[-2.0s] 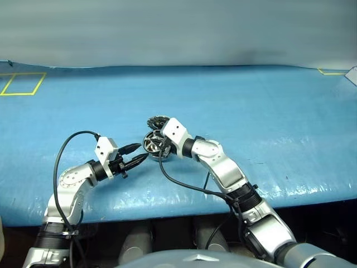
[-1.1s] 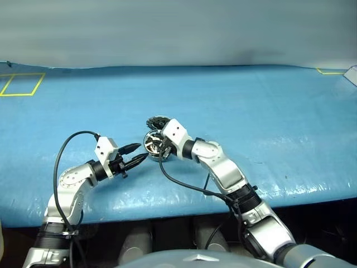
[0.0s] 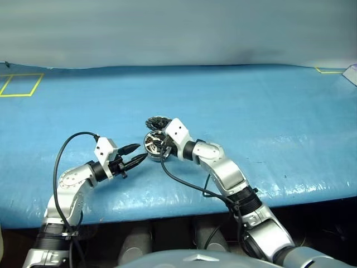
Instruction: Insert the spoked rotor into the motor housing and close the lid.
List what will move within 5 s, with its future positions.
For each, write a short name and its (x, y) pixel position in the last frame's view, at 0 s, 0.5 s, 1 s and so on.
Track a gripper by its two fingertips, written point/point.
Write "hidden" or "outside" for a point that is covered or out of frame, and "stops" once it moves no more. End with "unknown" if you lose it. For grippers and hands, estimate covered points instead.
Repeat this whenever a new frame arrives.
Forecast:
round silver housing lid: (160, 123) (160, 123) (160, 123) (160, 123) (160, 124) (160, 125) (158, 135) (157, 145) stops
left gripper: (140, 145)/(148, 154) (140, 145)/(147, 155) (139, 146)/(147, 156) (139, 147)/(147, 156) (139, 146)/(146, 156) (138, 146)/(146, 155) (135, 146)/(143, 155) (132, 146)/(139, 155) (135, 141)/(146, 152) (142, 138)/(152, 149) (147, 145)/(148, 147)
right gripper: (152, 141)/(156, 135) (151, 143)/(156, 138) (150, 145)/(155, 142) (153, 139)/(157, 137) (170, 119)/(173, 117) (175, 100)/(178, 99) (165, 118)/(168, 116) (155, 136)/(157, 133) stops

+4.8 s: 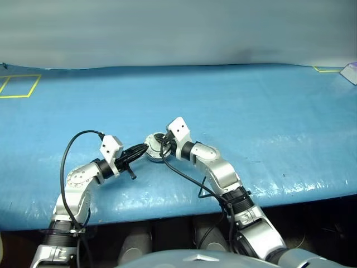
right gripper: (154, 136)/(157, 133) (152, 136)/(155, 134) (155, 134)/(159, 129) (151, 140)/(163, 129) (150, 149)/(165, 134) (150, 150)/(165, 136) (149, 147)/(163, 135) (148, 147)/(161, 135) (147, 147)/(161, 135) (148, 147)/(161, 135) (146, 149)/(162, 132)

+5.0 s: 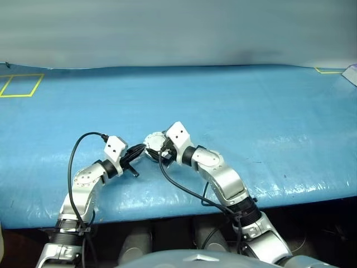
round metal motor housing: (158, 147) (159, 147) (159, 147) (158, 147) (156, 146) (160, 144) (171, 132) (160, 124) (151, 120) (147, 124) (146, 124)
round silver housing lid: (158, 145) (159, 145) (159, 145) (158, 145) (155, 145) (159, 142) (171, 130) (159, 122) (150, 119) (146, 122) (146, 123)
left gripper: (144, 144)/(146, 146) (145, 144)/(147, 146) (145, 144)/(147, 146) (145, 144)/(146, 146) (143, 145)/(145, 146) (142, 141)/(144, 142) (135, 135)/(146, 138) (145, 132)/(150, 130) (149, 130)/(151, 122) (146, 128)/(147, 118) (144, 127)/(145, 117)
right gripper: (146, 149)/(162, 132) (164, 146)/(179, 142) (166, 145)/(173, 149) (164, 143)/(169, 150) (166, 143)/(168, 150) (170, 139)/(172, 145) (184, 126)/(184, 135) (173, 117)/(175, 126) (165, 112)/(168, 122) (161, 115)/(164, 125) (160, 116)/(164, 125)

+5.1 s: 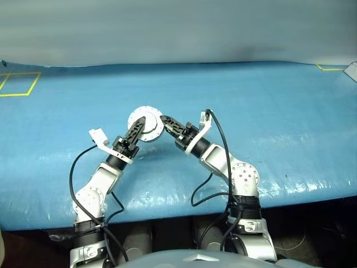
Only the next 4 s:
round metal motor housing: (146, 125) (145, 125) (147, 126) (116, 129) (95, 133) (88, 137) stops
round silver housing lid: (146, 123) (145, 124) (147, 125) (116, 127) (95, 130) (88, 135) (85, 136) stops
left gripper: (143, 127)/(144, 117) (142, 127)/(143, 117) (143, 128)/(144, 118) (114, 132)/(112, 121) (93, 135)/(90, 122) (86, 137)/(83, 123) (97, 129)/(100, 114) (142, 124)/(159, 138) (156, 138)/(170, 159)
right gripper: (160, 116)/(163, 125) (160, 116)/(163, 126) (159, 116)/(164, 126) (164, 126)/(169, 133) (162, 134)/(173, 131) (158, 136)/(170, 131) (165, 136)/(177, 129) (179, 139)/(191, 129) (186, 146)/(197, 135)

